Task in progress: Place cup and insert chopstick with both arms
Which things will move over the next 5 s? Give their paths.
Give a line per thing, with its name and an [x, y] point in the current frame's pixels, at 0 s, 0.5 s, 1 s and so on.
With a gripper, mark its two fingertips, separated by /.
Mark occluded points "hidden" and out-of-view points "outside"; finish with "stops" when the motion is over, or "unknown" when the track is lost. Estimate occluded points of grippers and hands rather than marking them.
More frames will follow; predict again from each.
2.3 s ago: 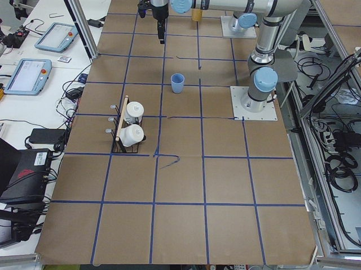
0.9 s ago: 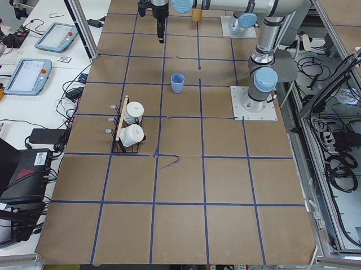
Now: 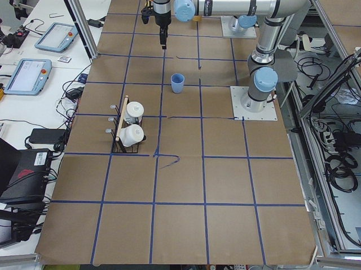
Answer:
light blue cup: [178, 83] [178, 83] [178, 83] [178, 83] [176, 84] [173, 84] [167, 66] [162, 52] [162, 50] stops
robot's left gripper: [165, 50]/[166, 39] [173, 70]/[175, 59] [177, 83]/[179, 74] [177, 84]/[179, 75] [177, 82]/[178, 79] [175, 79]/[175, 78] [167, 58]/[167, 57] [163, 44]/[163, 44] [165, 43]/[165, 42] [160, 44]/[159, 38] [155, 43]/[155, 34]

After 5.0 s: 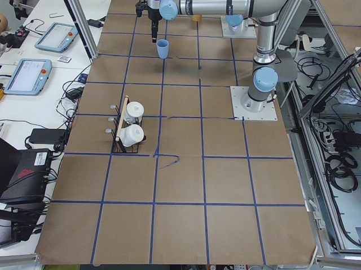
pink chopstick: hidden hidden hidden hidden hidden hidden hidden [160, 13] [162, 28] [163, 34] [164, 36]
robot's left gripper: [155, 43]/[155, 34] [162, 45]/[163, 34] [167, 35]/[167, 24] [170, 29]/[170, 17] stops
robot's right gripper: outside outside outside outside outside outside outside [160, 3]/[160, 3] [162, 19]/[162, 18] [161, 20]/[162, 16] [165, 12]/[166, 4]

